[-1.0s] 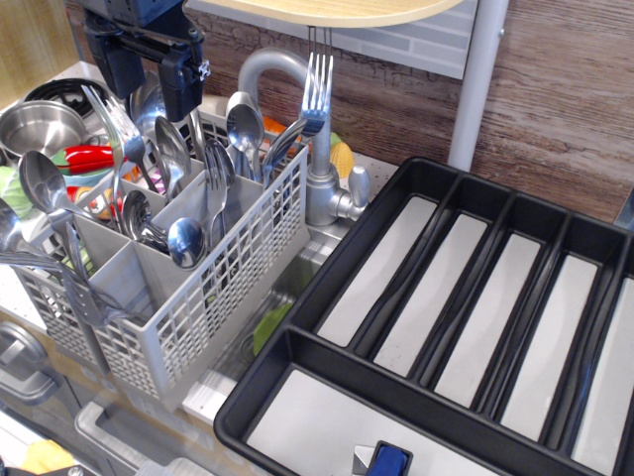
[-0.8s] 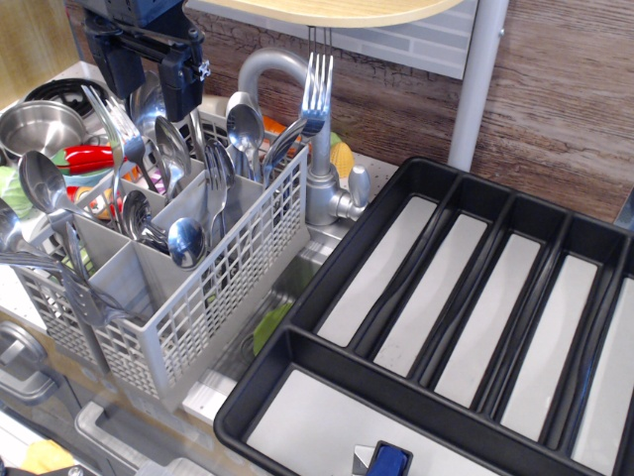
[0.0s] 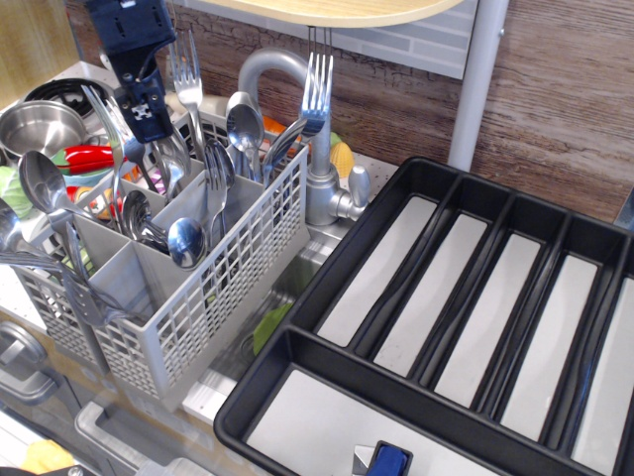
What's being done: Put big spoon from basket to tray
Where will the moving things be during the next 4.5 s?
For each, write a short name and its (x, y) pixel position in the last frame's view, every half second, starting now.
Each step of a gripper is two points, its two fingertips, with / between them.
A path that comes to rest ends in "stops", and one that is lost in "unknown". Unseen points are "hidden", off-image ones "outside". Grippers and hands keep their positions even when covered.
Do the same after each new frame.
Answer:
big metal spoon: (172, 200) (172, 202) (168, 208) (163, 180) (167, 91) (279, 104) (348, 124) (386, 158) (424, 191) (457, 243)
black robot gripper: (155, 109)/(156, 141) (166, 121)/(158, 151) (176, 141)/(171, 148) (168, 128)/(164, 135) outside outside (357, 22)/(364, 24) (388, 59)/(395, 62) (419, 97)/(426, 100) (459, 159)/(466, 163)

